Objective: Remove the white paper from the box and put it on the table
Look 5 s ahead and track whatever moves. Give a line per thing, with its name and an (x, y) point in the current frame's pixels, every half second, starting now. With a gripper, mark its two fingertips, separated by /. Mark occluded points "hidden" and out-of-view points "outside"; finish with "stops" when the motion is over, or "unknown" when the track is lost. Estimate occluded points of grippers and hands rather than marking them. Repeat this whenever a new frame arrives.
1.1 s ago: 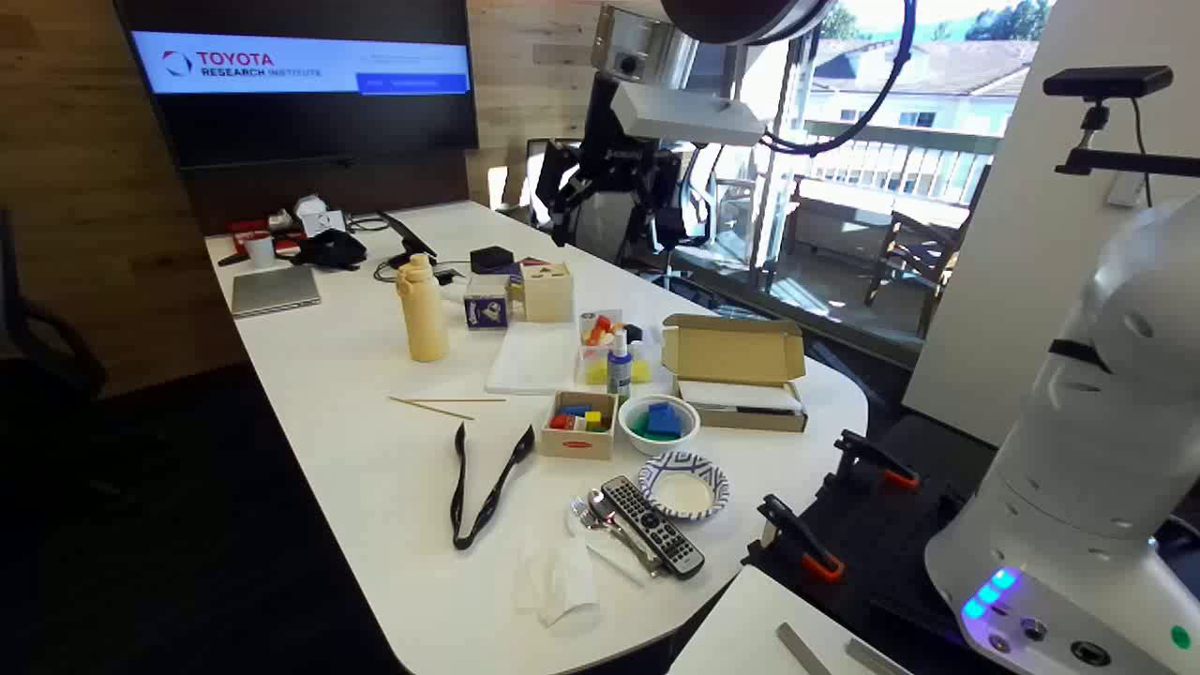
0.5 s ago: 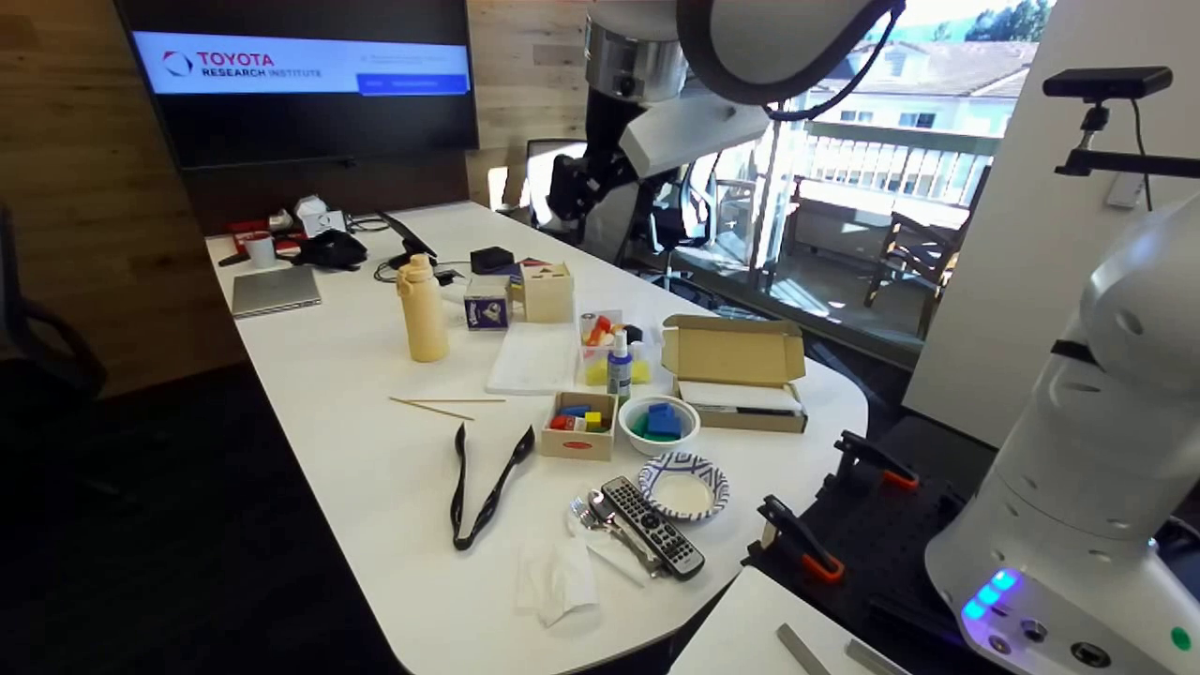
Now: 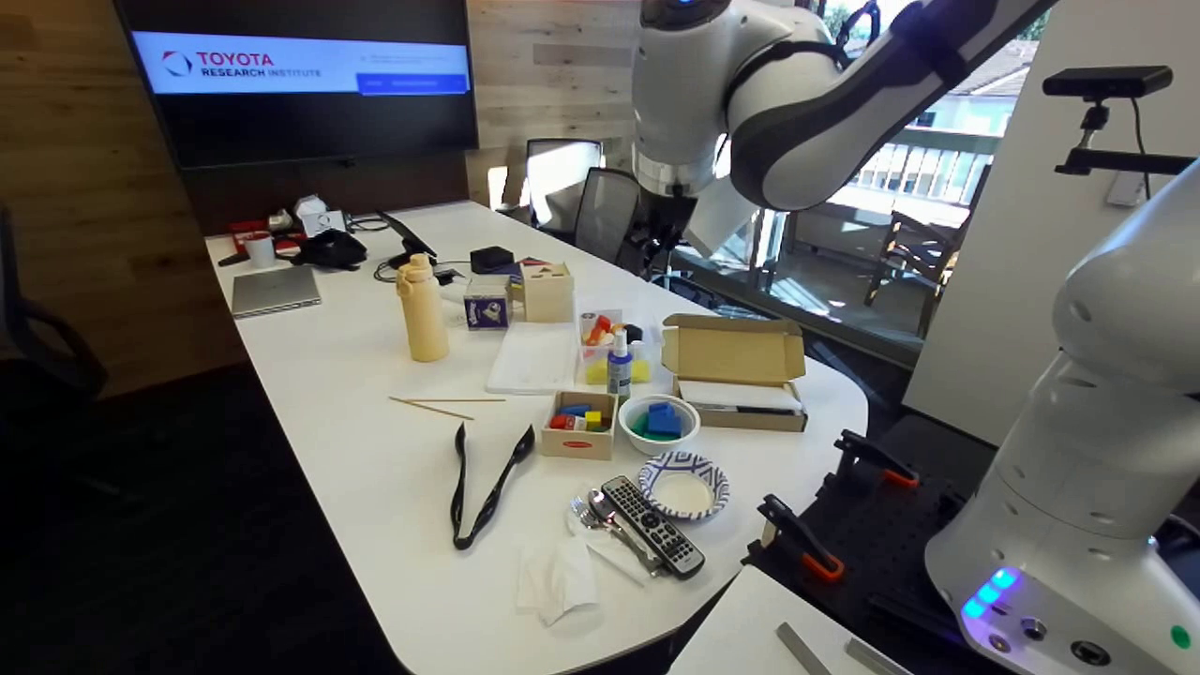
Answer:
white paper: (739, 396) (739, 396) (739, 396) (739, 396) (739, 396) (739, 396) (739, 395) (744, 394) (747, 386) (747, 370) (748, 355)
gripper: (682, 237)/(642, 275) (713, 289)/(688, 325) (712, 321)/(693, 355) (718, 336)/(703, 371) (721, 345)/(705, 379) (732, 378)/(715, 411) (722, 376)/(704, 408) (716, 380)/(700, 408) (710, 389)/(704, 400) (704, 383)/(702, 386) (704, 338)/(701, 341)

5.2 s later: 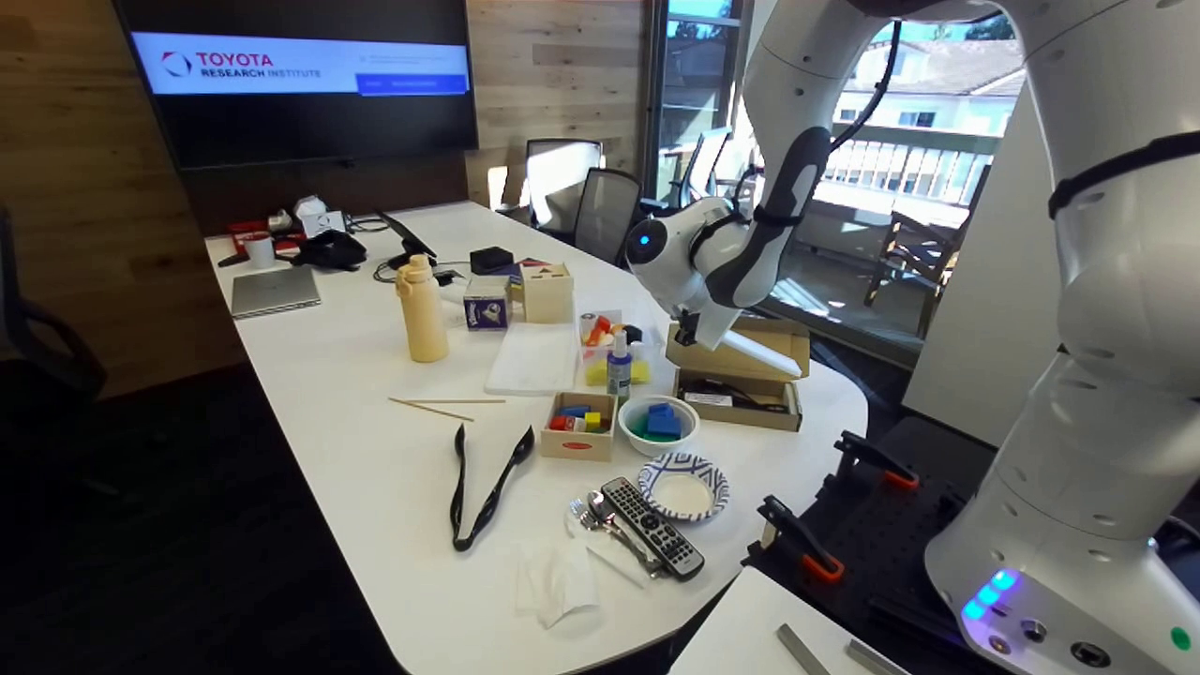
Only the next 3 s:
white paper: (748, 349) (782, 399) (785, 424) (778, 443) (770, 454) stops
gripper: (711, 331)/(708, 335) (749, 384)/(746, 388) (756, 414)/(753, 418) (750, 420)/(747, 424) (739, 427)/(730, 439) (735, 412)/(710, 443) (742, 369)/(713, 395)

